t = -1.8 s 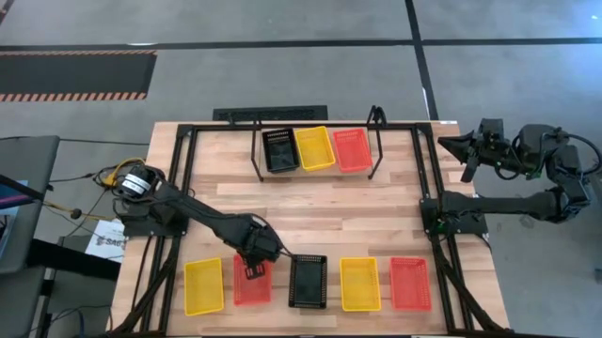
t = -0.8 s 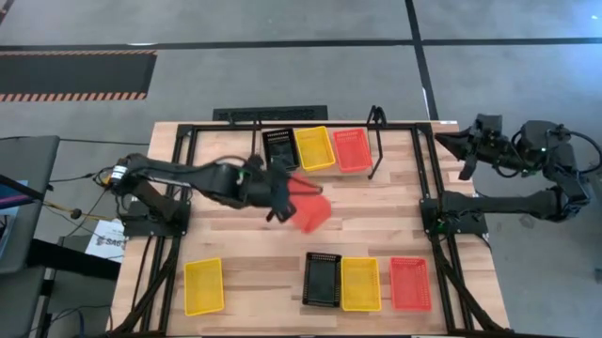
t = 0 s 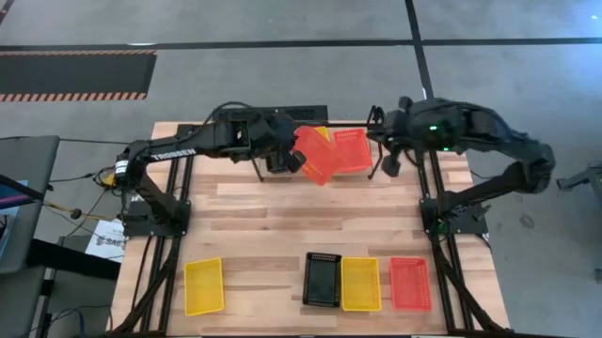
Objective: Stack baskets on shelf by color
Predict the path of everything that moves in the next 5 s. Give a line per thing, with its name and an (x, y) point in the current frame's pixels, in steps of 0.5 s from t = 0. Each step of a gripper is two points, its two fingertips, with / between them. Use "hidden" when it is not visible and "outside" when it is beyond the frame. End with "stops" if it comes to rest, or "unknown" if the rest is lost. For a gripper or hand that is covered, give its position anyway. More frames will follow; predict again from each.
red plastic basket: (315, 155) (311, 150) (311, 150) (314, 151) (318, 149) (332, 142) (356, 111) (394, 104) (420, 127) (363, 138) (344, 134)
robot's left gripper: (296, 135)/(296, 135) (295, 130)/(295, 130) (298, 130)/(298, 130) (301, 135)/(301, 135) (309, 135)/(309, 135) (308, 116)/(308, 116) (262, 152)/(262, 152) (251, 177)/(251, 177) (253, 182)/(253, 182) stops
robot's right gripper: (366, 136)/(366, 134) (332, 141)/(335, 131) (321, 148)/(326, 133) (323, 143)/(325, 138) (334, 128)/(334, 127) (341, 125)/(341, 125) (368, 101)/(368, 101) (397, 98)/(397, 98) (418, 129)/(418, 129) (370, 140)/(370, 140) (353, 135)/(353, 135)

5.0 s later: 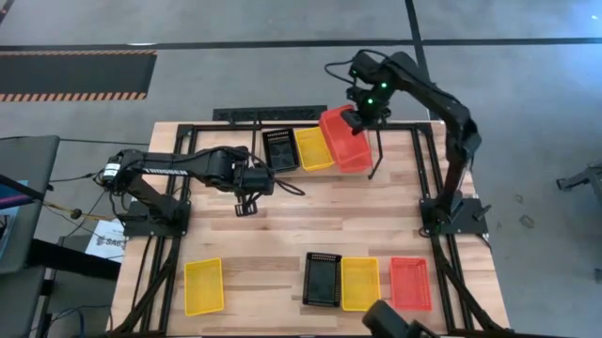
red plastic basket: (344, 134) (347, 137) (351, 139) (354, 142) (356, 132) (358, 123) (354, 120) (355, 128) (356, 133) (354, 135) (353, 138)
robot's right gripper: (353, 135)/(353, 135) (365, 125)/(365, 125) (368, 148)/(368, 148) (366, 143)/(367, 143) (360, 141)/(360, 141) (368, 123)/(368, 123) (360, 121)/(360, 121) (367, 122)/(367, 122) (371, 128)/(371, 128) (367, 130)/(367, 130) (362, 138)/(362, 137)

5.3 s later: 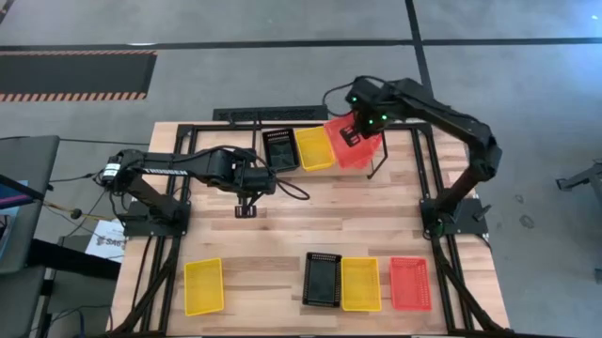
red plastic basket: (353, 141) (355, 190) (369, 217) (376, 231) (372, 228) (366, 227) stops
robot's right gripper: (359, 136)/(359, 136) (364, 182)/(364, 182) (372, 214)/(372, 214) (391, 227)/(391, 227) (385, 224)/(389, 221) (370, 204)/(376, 200) (346, 174)/(350, 170) (357, 159)/(360, 153) (351, 159)/(354, 154) (346, 157)/(350, 152) (350, 166)/(353, 161)

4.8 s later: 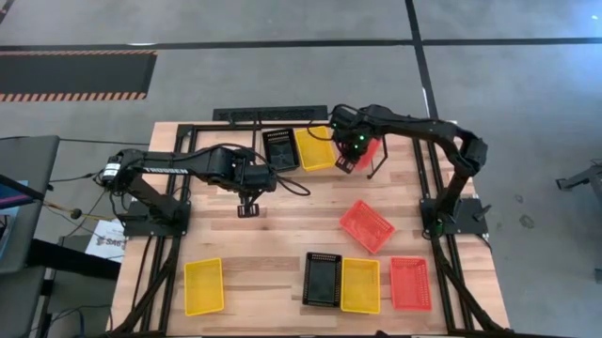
red plastic basket: (358, 146) (358, 148) (356, 150) (351, 151) (347, 149) stops
robot's right gripper: (348, 161)/(352, 156) (352, 169)/(355, 165) (354, 175)/(354, 174) (353, 175)/(353, 175) (351, 168)/(351, 168) (347, 166)/(347, 166) (346, 168)/(346, 168) (346, 170)/(346, 169) (352, 176)/(352, 170) (343, 165)/(343, 157) (357, 175)/(361, 166)

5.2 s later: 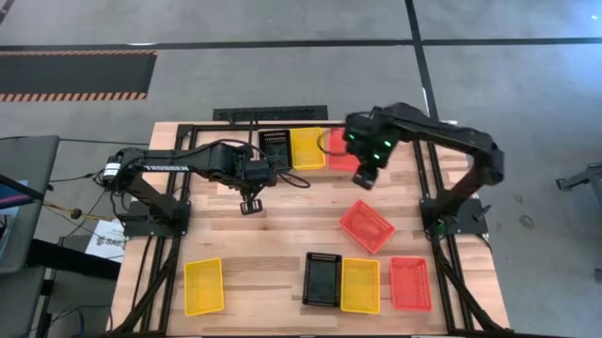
red plastic basket: (367, 226) (367, 226) (367, 228) (365, 221) (353, 180) (353, 146) (358, 117) (340, 141) (340, 145) (341, 149) (341, 152)
robot's right gripper: (365, 181)/(371, 171) (386, 207)/(392, 198) (374, 221)/(379, 213) (375, 224)/(376, 223) (349, 192)/(349, 192) (372, 134)/(372, 134) (372, 119)/(372, 119) (352, 145)/(352, 145) (359, 143)/(359, 143) (354, 151)/(355, 151) (352, 147)/(356, 147)

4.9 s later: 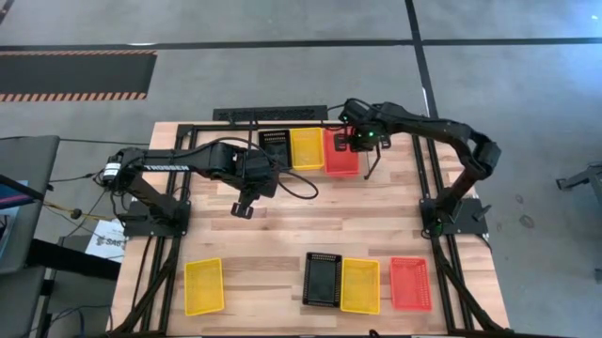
robot's right gripper: (352, 150)/(355, 149) (348, 137)/(357, 138) (342, 114)/(347, 115) (346, 130)/(348, 128) (340, 132)/(341, 129) (343, 136)/(344, 128) (344, 133)/(346, 125) (342, 136)/(344, 129) (343, 127)/(343, 126) (346, 128)/(346, 128) (344, 138)/(344, 137)

